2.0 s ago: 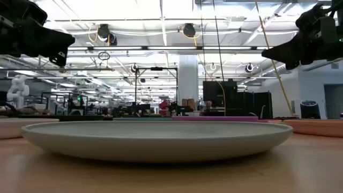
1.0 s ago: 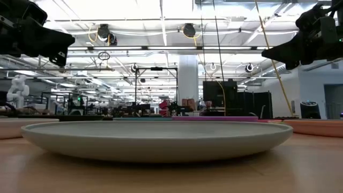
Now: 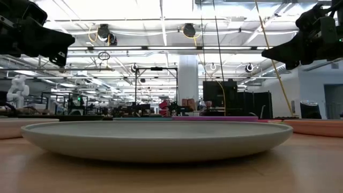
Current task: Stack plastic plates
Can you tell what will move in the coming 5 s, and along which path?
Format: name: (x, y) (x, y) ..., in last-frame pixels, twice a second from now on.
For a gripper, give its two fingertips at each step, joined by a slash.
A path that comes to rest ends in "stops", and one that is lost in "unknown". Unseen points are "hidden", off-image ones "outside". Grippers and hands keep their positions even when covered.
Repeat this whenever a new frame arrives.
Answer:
robot's left gripper: (73, 41)/(70, 39) (73, 25)/(71, 23) (76, 5)/(74, 2) (78, 8)/(77, 6) (80, 13)/(79, 10) (81, 9)/(80, 5) (107, 9)/(106, 6) (141, 55)/(141, 53) (160, 95)/(161, 95) (159, 104)/(160, 103) (155, 107)/(156, 107)
robot's right gripper: (263, 59)/(263, 59) (263, 59)/(263, 59) (263, 58)/(263, 58) (262, 53)/(262, 53) (262, 24)/(262, 24) (254, 13)/(254, 13) (252, 18)/(252, 18) (252, 21)/(252, 21) (252, 22)/(252, 22) (252, 24)/(252, 24) (252, 25)/(252, 25)

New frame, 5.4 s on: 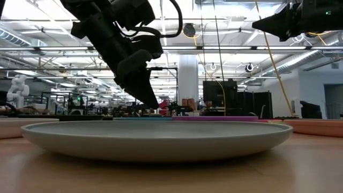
large gray plate: (157, 141) (157, 141) (158, 142) (159, 143) (151, 144) (132, 138) (143, 110) (153, 84) (149, 91) (147, 98) (147, 100)
robot's left gripper: (155, 106)/(157, 106) (156, 119)/(159, 121) (156, 125)/(158, 126) (155, 126)/(155, 127) (155, 126)/(155, 126) (145, 103)/(145, 103) (141, 72)/(141, 72) (135, 62)/(135, 62) (130, 67)/(130, 67) (129, 80)/(129, 80) (130, 80)/(131, 80)

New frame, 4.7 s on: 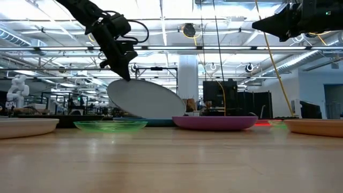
large gray plate: (146, 100) (147, 100) (147, 100) (145, 101) (148, 107) (151, 118) stops
robot's left gripper: (129, 80)/(130, 80) (130, 80)/(130, 80) (130, 80)/(130, 80) (128, 81)/(128, 81) (127, 82)/(128, 81) (129, 81)/(133, 80) (147, 73)/(147, 72) (153, 82)/(153, 80) (162, 98)/(163, 97) (158, 111)/(159, 112) (154, 114)/(156, 116)
robot's right gripper: (252, 26)/(252, 26) (252, 26)/(252, 26) (252, 26)/(252, 26) (252, 26)/(252, 26) (252, 29)/(252, 29) (252, 19)/(252, 19) outside outside outside (234, 8)/(234, 8) (234, 10)/(234, 10)

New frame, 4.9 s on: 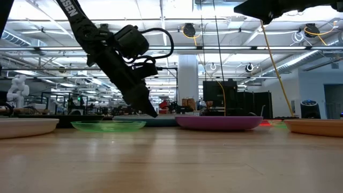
purple plate: (219, 123) (219, 123) (219, 123) (219, 123) (219, 123) (220, 122) (220, 119) (207, 111) (184, 98) (164, 96) (158, 106)
robot's left gripper: (155, 113)/(156, 115) (154, 97)/(156, 98) (147, 64)/(147, 65) (131, 63)/(130, 64) (128, 66)/(127, 67) (128, 66)/(127, 67) (128, 66)/(127, 67) (128, 66)/(127, 67) (125, 61)/(125, 63) (122, 50)/(122, 51) (121, 51)/(122, 52)
robot's right gripper: (234, 10)/(234, 10) (234, 10)/(234, 10) (229, 22)/(229, 22) (214, 42)/(214, 42) (215, 73)/(215, 74) (219, 95)/(217, 96) (233, 132)/(230, 130) (229, 125)/(228, 125) (204, 97)/(203, 97) (157, 86)/(157, 86) (162, 112)/(162, 112)

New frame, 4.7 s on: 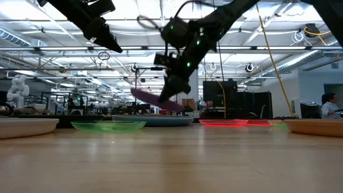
purple plate: (157, 100) (159, 110) (160, 116) stops
robot's left gripper: (121, 51)/(122, 52) (121, 51)/(122, 52) (120, 53)/(121, 53) (103, 68)/(104, 68) (104, 80)/(103, 80) (93, 110)/(90, 111) (94, 116)/(91, 116) (95, 116)/(92, 116) (95, 116)/(92, 116) (96, 116)/(93, 116) (102, 115)/(98, 116)
robot's right gripper: (160, 103)/(160, 103) (160, 111)/(160, 110) (174, 102)/(175, 99) (201, 79)/(201, 78) (206, 45)/(206, 46) (209, 43)/(209, 44) stops

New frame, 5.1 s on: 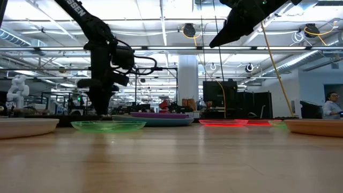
black plate: (63, 121) (63, 121) (63, 121) (63, 121) (63, 121) (63, 120) (66, 117) (69, 114) (80, 109) (122, 93) (156, 81)
robot's left gripper: (105, 114)/(100, 114) (104, 109)/(98, 110) (102, 109)/(95, 110) (103, 109)/(96, 110) (105, 109)/(98, 110) (101, 119)/(94, 119) (98, 121)/(92, 121) (85, 118)/(85, 118) (100, 95)/(100, 95) (133, 77)/(133, 77) (141, 75)/(141, 75)

